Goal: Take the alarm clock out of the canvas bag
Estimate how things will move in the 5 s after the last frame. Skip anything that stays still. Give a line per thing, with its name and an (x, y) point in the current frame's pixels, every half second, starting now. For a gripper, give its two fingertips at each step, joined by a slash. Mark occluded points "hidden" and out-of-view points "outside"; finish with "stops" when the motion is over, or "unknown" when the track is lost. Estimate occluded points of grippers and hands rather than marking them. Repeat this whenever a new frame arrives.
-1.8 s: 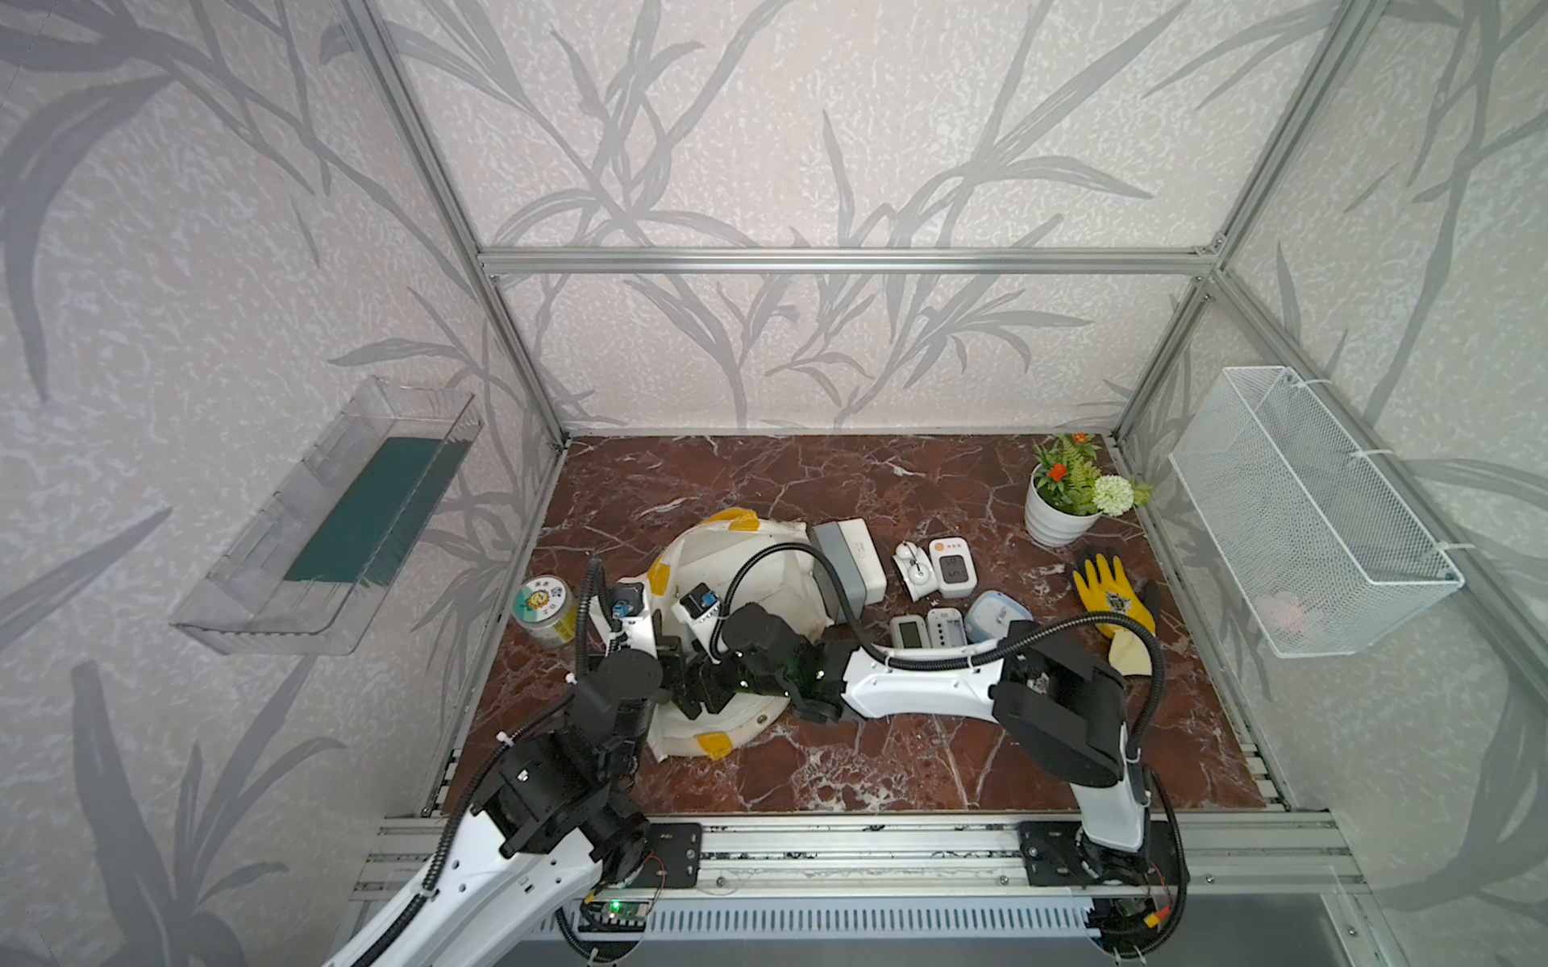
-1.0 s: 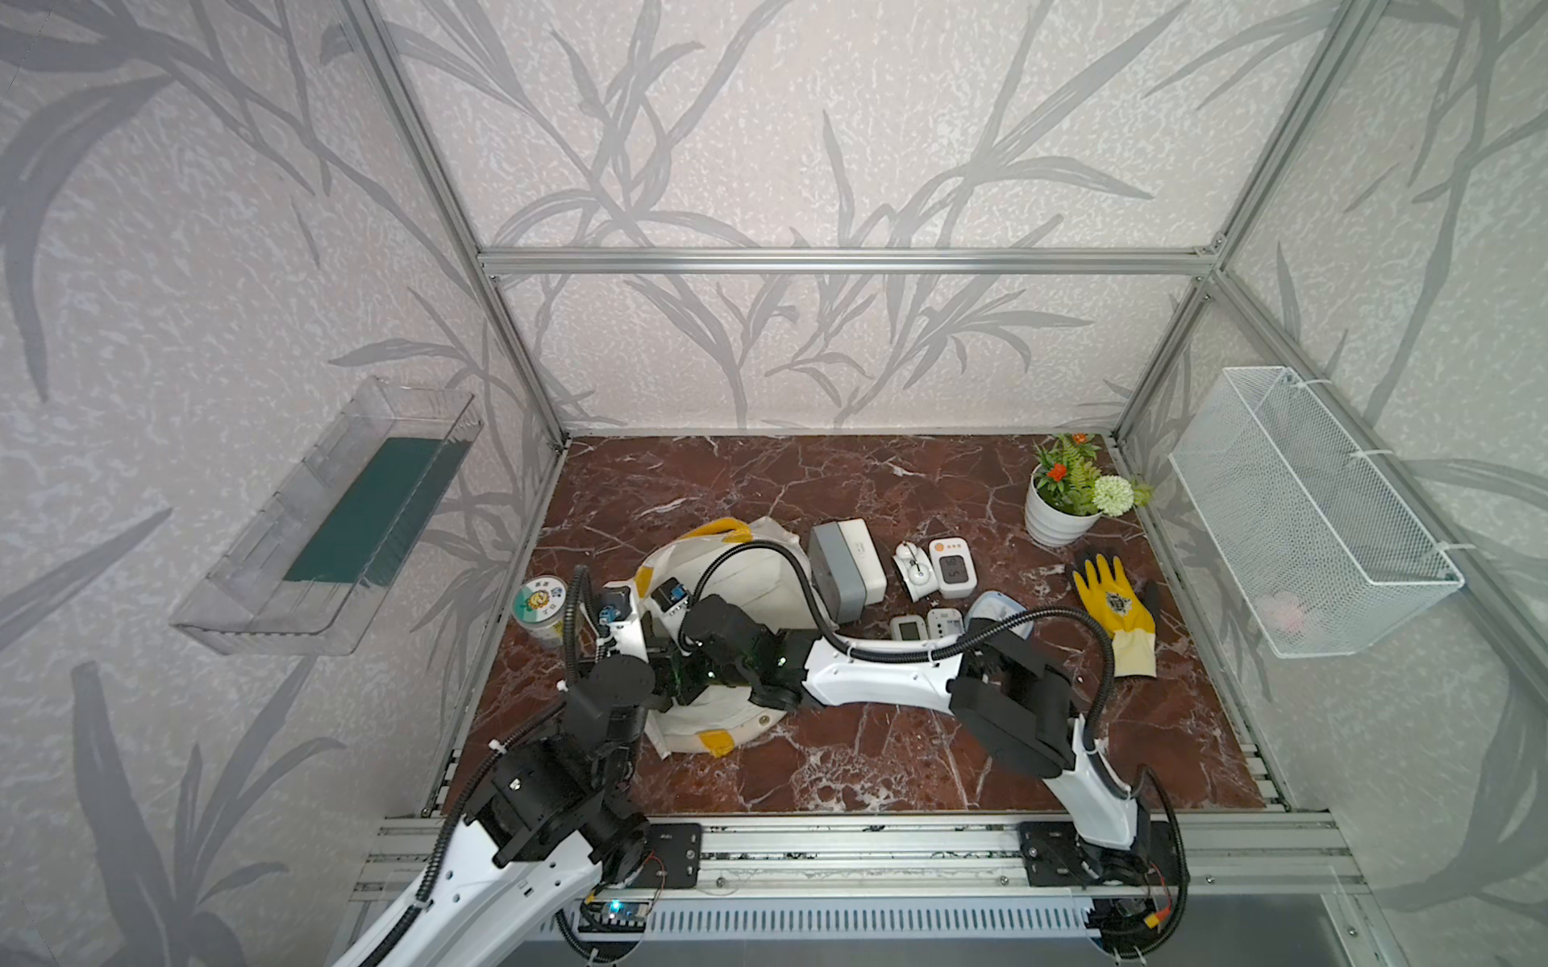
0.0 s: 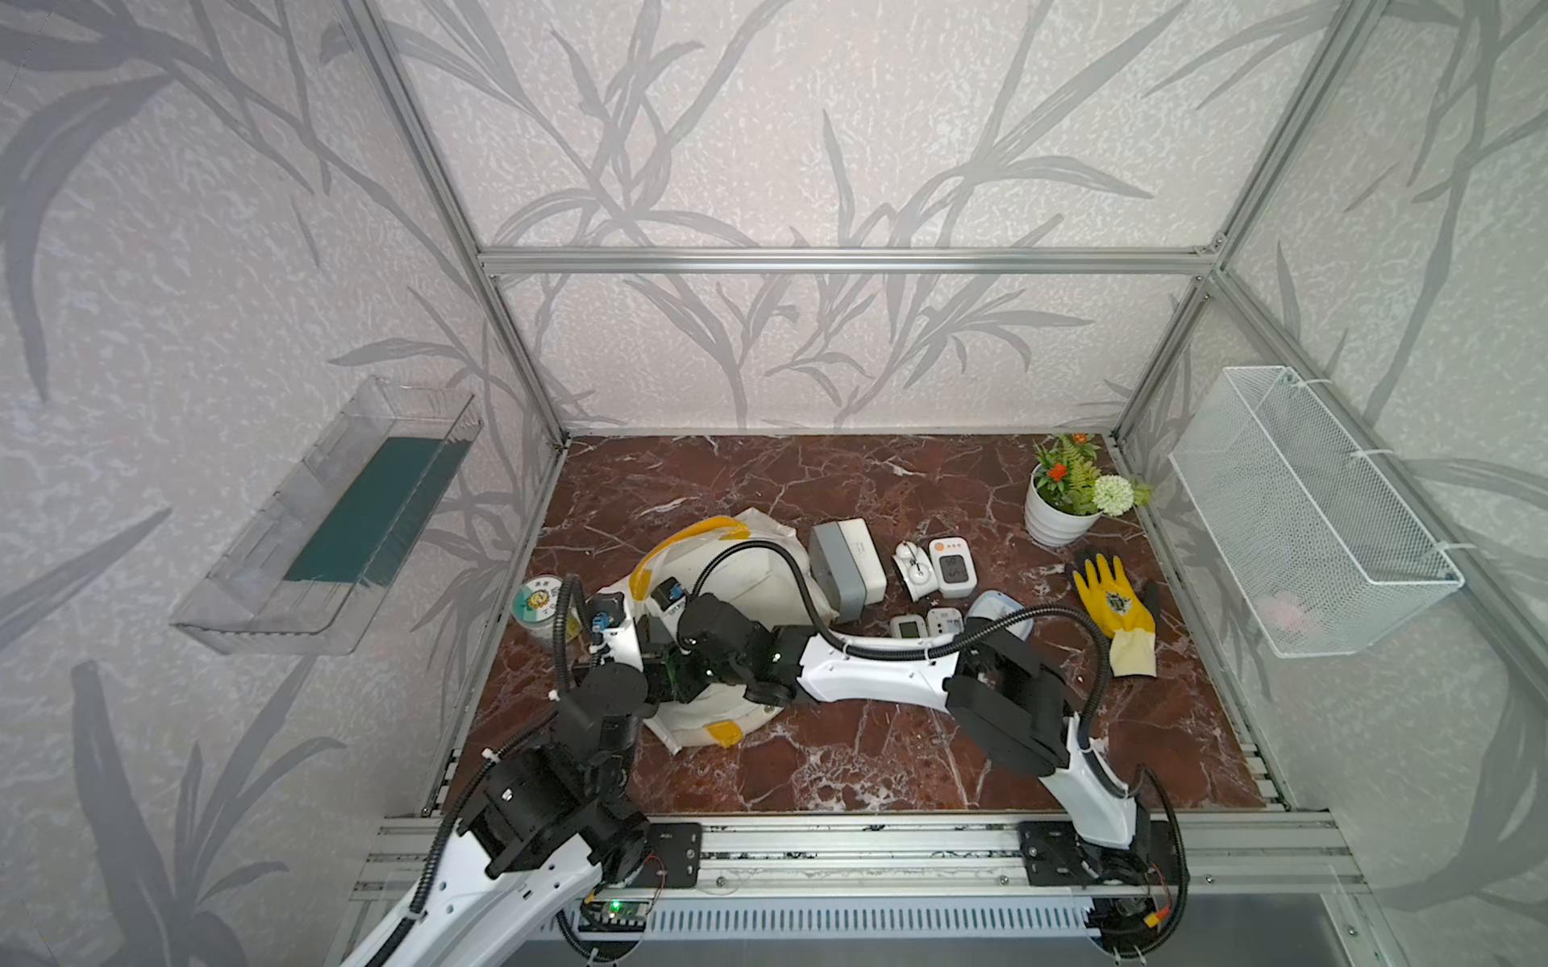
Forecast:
grey-green square alarm clock: (653, 643) (655, 642) (656, 640) (661, 638) (671, 638) (695, 637) (733, 629) (773, 580) (811, 539) (809, 550) (796, 561)
robot's left gripper: (646, 620)/(647, 620) (642, 621)/(643, 621) (628, 621)/(630, 621) (610, 625)/(612, 625) (604, 626)/(606, 625) (598, 628)/(600, 628) stops
robot's right gripper: (639, 671)/(660, 654) (642, 670)/(661, 654) (648, 670)/(667, 654) (654, 668)/(673, 651) (670, 667)/(688, 649) (704, 661)/(720, 641) (749, 655)/(764, 633) (781, 625)/(796, 600) (821, 560)/(841, 541) (812, 565)/(832, 549) (792, 567)/(813, 556)

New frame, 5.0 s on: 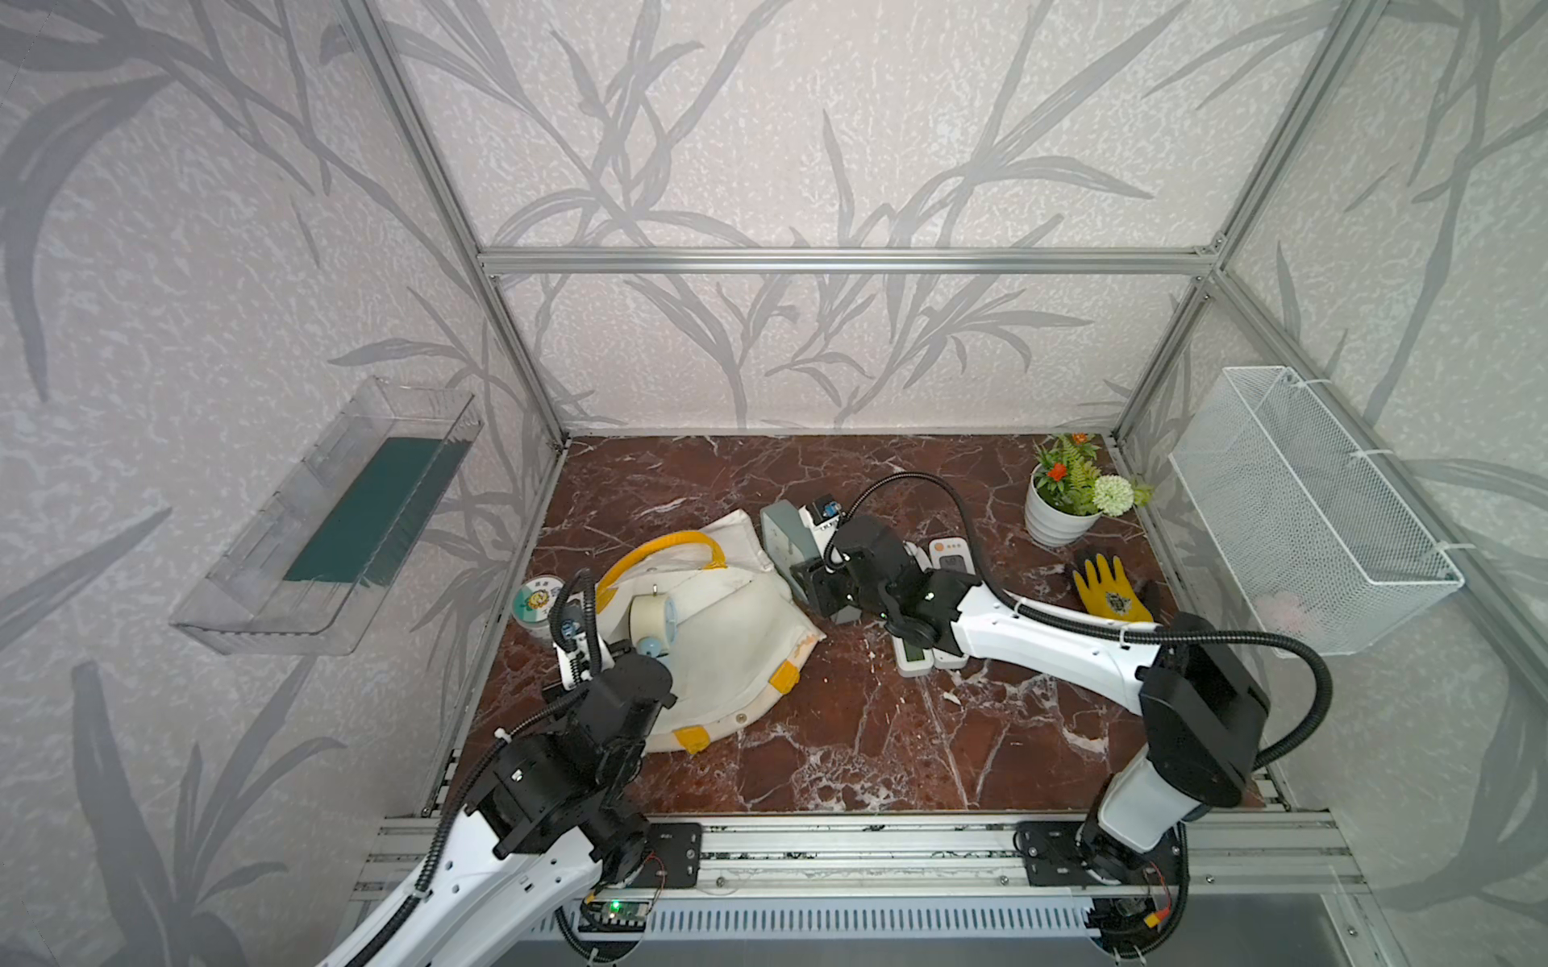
grey-green square alarm clock: (796, 561) (794, 573) (795, 582) (798, 587) stops
robot's left gripper: (589, 633)/(591, 632) (580, 640)/(582, 639) (562, 646)/(563, 646) (561, 647)/(563, 646) (565, 643)/(566, 642) (568, 639)/(570, 638) (571, 638)/(572, 638) (575, 636)/(577, 636) stops
robot's right gripper: (792, 567)/(813, 556) (788, 582)/(809, 573) (789, 596)/(810, 588) (787, 598)/(813, 589) (792, 612)/(825, 601) (802, 586)/(848, 572) (774, 644)/(806, 617) (695, 708)/(722, 674) (633, 711)/(665, 676) (607, 698)/(646, 665) (654, 663)/(667, 654)

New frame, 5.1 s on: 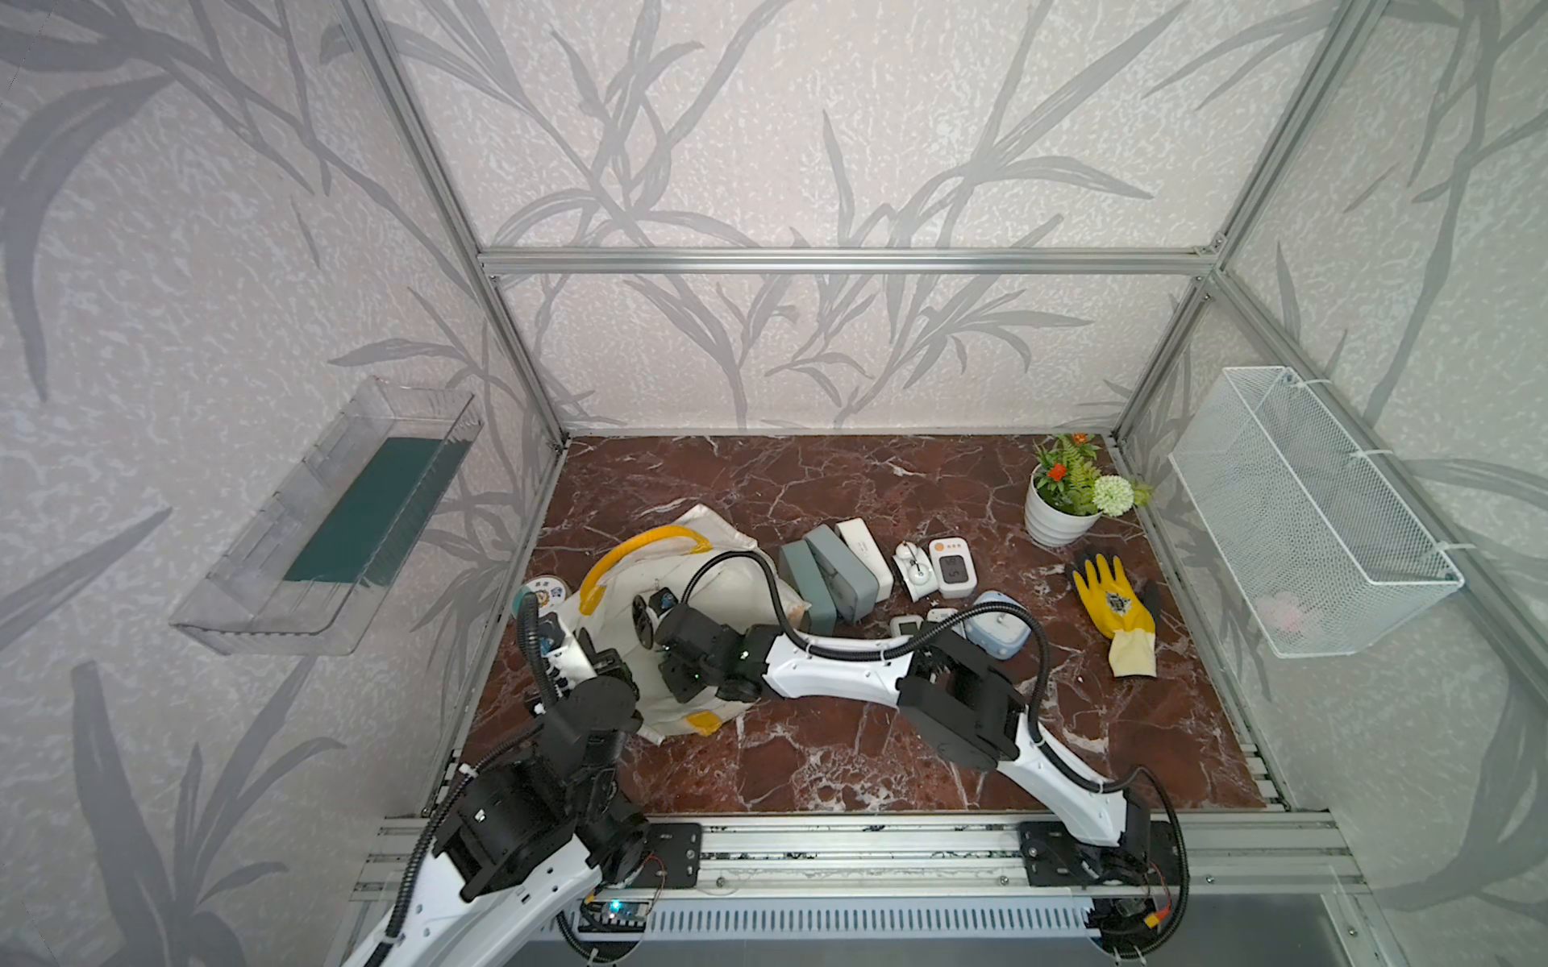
round cream and blue alarm clock: (655, 621) (652, 623) (655, 622) (662, 621) (706, 626) (761, 629) (817, 635) (864, 642) (869, 649) stops
robot's right gripper: (662, 662)/(672, 655) (673, 650)/(674, 650) (678, 647)/(679, 647) (689, 648)/(689, 647) (737, 655)/(738, 655) (798, 652)/(799, 652) (870, 663)/(870, 663) (890, 673)/(890, 673) (891, 684)/(892, 684) (881, 689)/(914, 669) (841, 654)/(876, 637)

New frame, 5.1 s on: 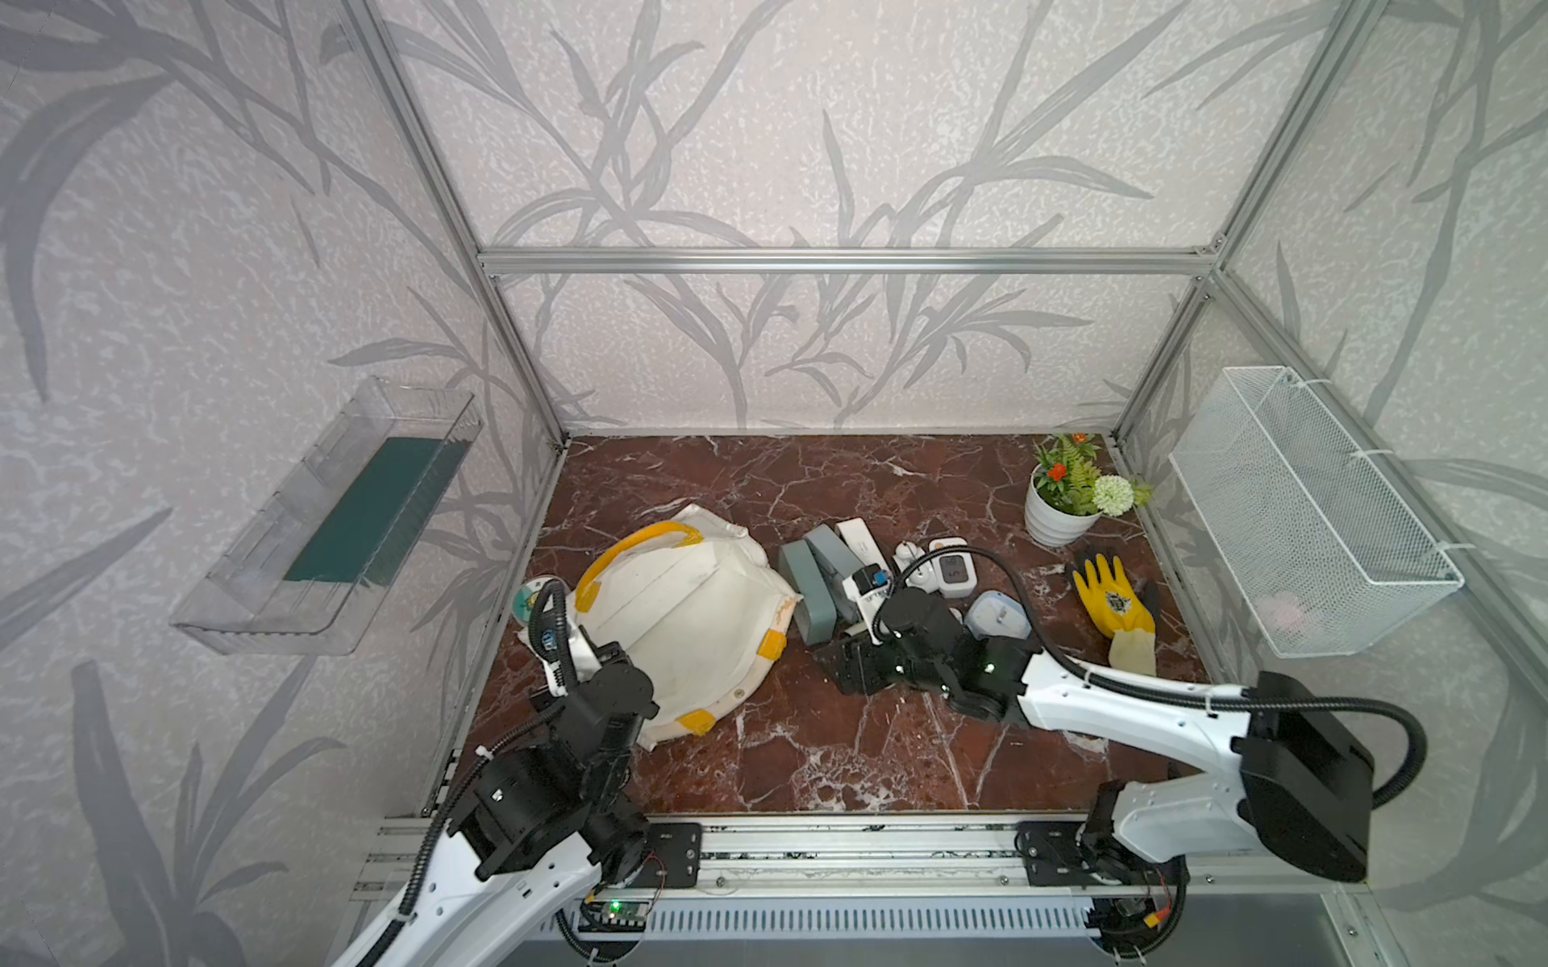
cream canvas bag with yellow handles: (680, 621) (677, 619) (660, 614) (662, 606) (672, 580) (682, 558) (700, 546) (715, 537) stops
robot's left gripper: (582, 631)/(583, 631) (584, 627)/(586, 626) (584, 627)/(585, 626) (580, 629)/(582, 628) (579, 621)/(581, 620) (592, 612)/(594, 611) (611, 580)/(613, 579) (634, 547)/(637, 546) (614, 556)/(668, 523) (539, 583)/(601, 539) (514, 656)/(571, 607)
robot's right gripper: (815, 656)/(848, 641) (758, 663)/(787, 655) (742, 659)/(745, 658) (730, 619)/(731, 619) (746, 558)/(746, 558) (754, 519)/(754, 519) (755, 490)/(755, 490) (767, 474)/(768, 474) (771, 460)/(790, 468) (808, 480)/(842, 480) (931, 522)/(982, 510)

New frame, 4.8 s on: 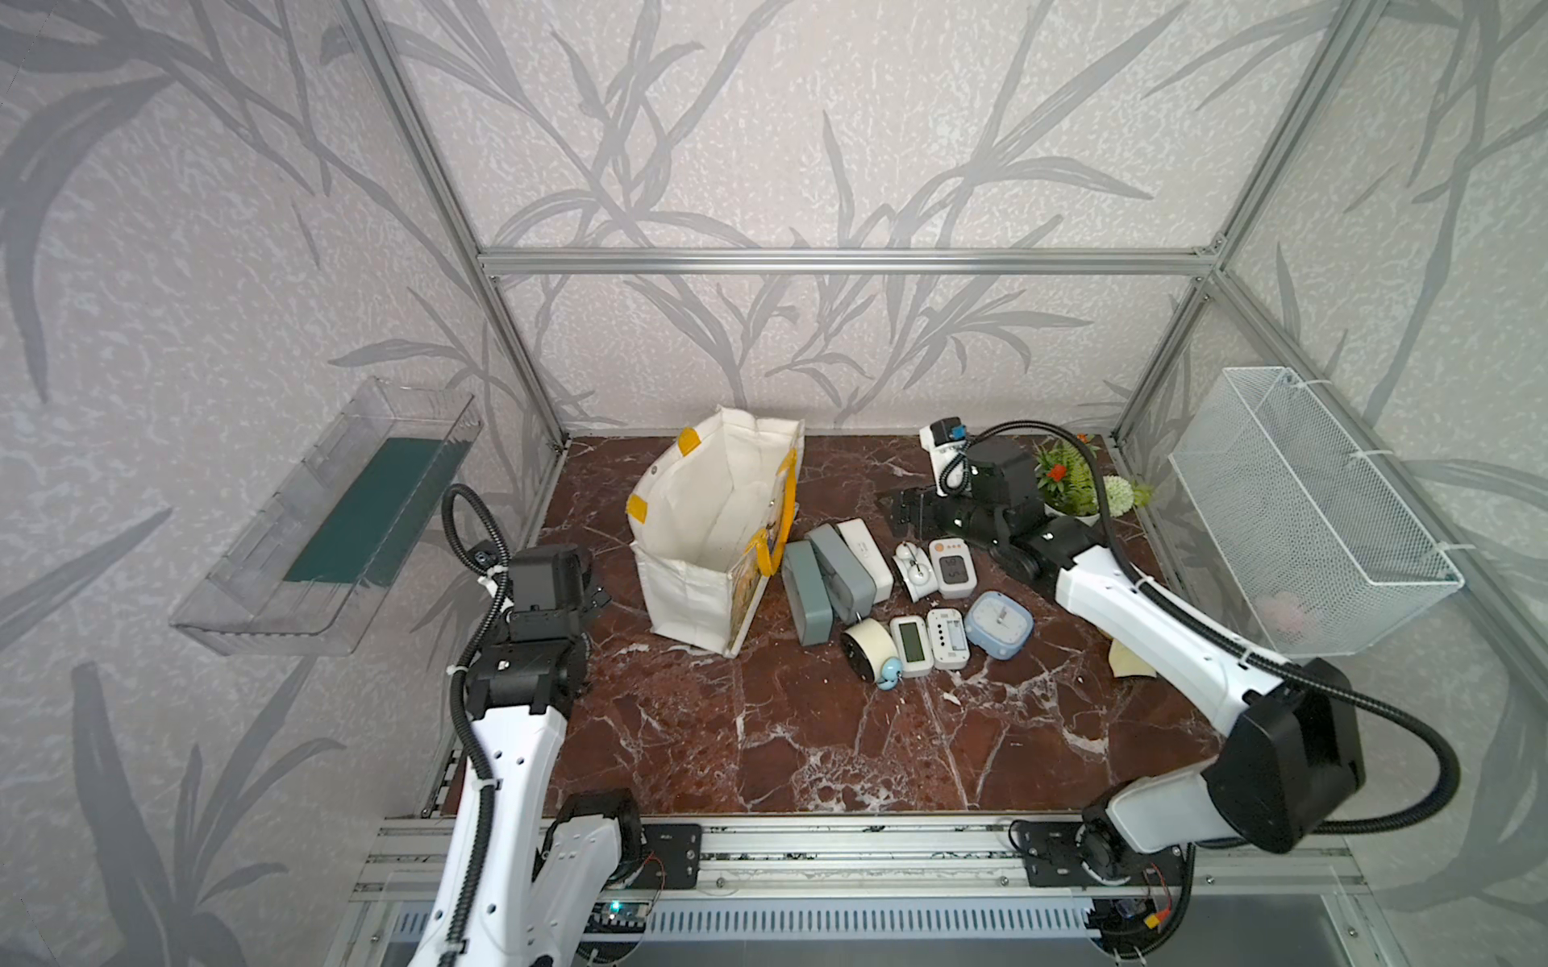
robot's left gripper: (509, 631)/(569, 581) (525, 640)/(581, 598) (551, 623)/(607, 592) (569, 581)/(626, 559) (602, 579)/(658, 567) (595, 568)/(653, 555) stops
robot's right gripper: (880, 494)/(925, 484) (984, 558)/(1041, 548) (1002, 575)/(1059, 569) (1002, 567)/(1058, 563) (1000, 563)/(1058, 559) stops

